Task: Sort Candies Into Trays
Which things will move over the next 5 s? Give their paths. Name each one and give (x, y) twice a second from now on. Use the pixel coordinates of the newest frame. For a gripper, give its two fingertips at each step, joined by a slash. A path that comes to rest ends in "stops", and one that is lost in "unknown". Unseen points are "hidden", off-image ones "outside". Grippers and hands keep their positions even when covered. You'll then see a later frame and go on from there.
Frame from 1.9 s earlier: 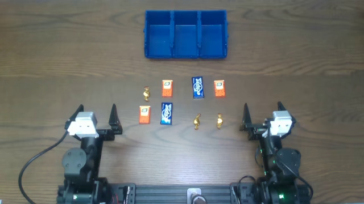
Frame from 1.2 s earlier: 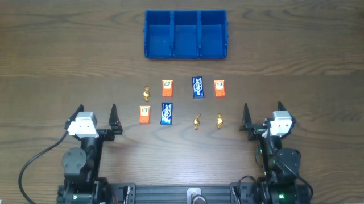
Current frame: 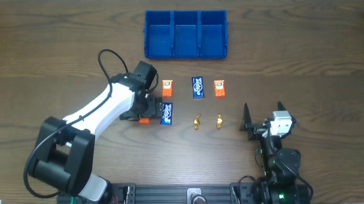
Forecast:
orange Tic Tac box: (144, 114) (144, 114) (143, 109) (150, 62) (157, 34) (159, 41) (159, 41) (159, 41) hidden (159, 41) (159, 41)
orange Tic Tac box: (167, 88) (167, 88) (167, 88) (167, 88) (167, 88) (167, 88) hidden hidden (160, 47) stops
robot's left gripper: (138, 111)/(163, 110) (138, 112)/(158, 112) (145, 110)/(153, 109) (144, 7)/(154, 7) (152, 19)/(173, 20) (160, 81)/(182, 82) (168, 88)/(178, 88) (164, 26)/(174, 26) (152, 25)/(169, 25) (213, 55)/(239, 57) (220, 89)/(239, 88)

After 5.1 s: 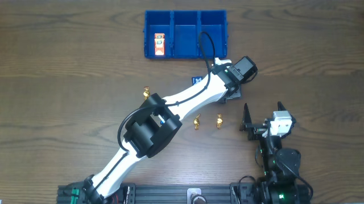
robot's left gripper: (220, 90)/(237, 89) (221, 92)/(230, 91) (167, 7)/(178, 5) (158, 25)/(169, 25) (83, 16)/(115, 12) (83, 100)/(113, 101) (87, 102)/(116, 103) stops
robot's right gripper: (247, 104)/(278, 102) (247, 104)/(278, 102) (247, 104)/(278, 102) (247, 104)/(278, 102) (247, 104)/(278, 102) (247, 104)/(278, 102) (247, 104)/(278, 102) (243, 103)/(272, 99) (196, 75)/(223, 69) (152, 116)/(178, 114) (162, 116)/(173, 116)

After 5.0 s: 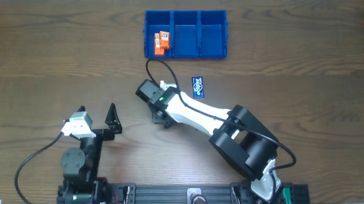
blue Eclipse gum pack: (198, 87) hidden (198, 87) (198, 88) (197, 88) hidden hidden hidden (192, 43) stops
robot's right gripper: (162, 116)/(173, 116) (158, 59)/(169, 58) (184, 28)/(193, 29) (177, 46)/(205, 44) (185, 87)/(207, 86) (194, 89)/(202, 89) (175, 24)/(184, 24) (178, 26)/(191, 26) (146, 53)/(166, 50) (135, 93)/(151, 90) (143, 95)/(156, 94)

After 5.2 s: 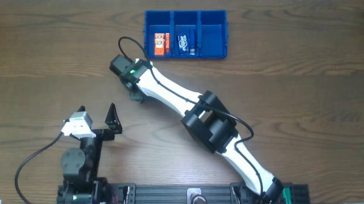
gold-wrapped candy: hidden hidden (197, 121) (197, 121) (197, 121) hidden hidden hidden (204, 37) stops
robot's right gripper: (147, 94)/(151, 94) (163, 44)/(168, 44) (209, 27)/(213, 28) (198, 46)/(219, 47) (189, 120)/(208, 120) (193, 123)/(197, 123) (197, 118)/(201, 118) (213, 22)/(217, 23) (213, 48)/(227, 48) (215, 118)/(227, 119) (215, 116)/(226, 117)

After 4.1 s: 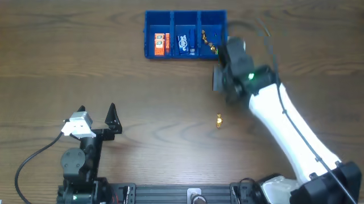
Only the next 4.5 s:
gold-wrapped candy: (220, 121) hidden hidden hidden hidden (210, 30) stops
robot's right gripper: (217, 79)/(231, 80) (212, 118)/(224, 119) (215, 118)/(226, 118) (216, 107)/(220, 107) (217, 21)/(221, 21) (216, 15)/(235, 17) (262, 86)/(295, 90) (256, 100)/(287, 101) (253, 103)/(284, 102) (253, 103)/(284, 102)

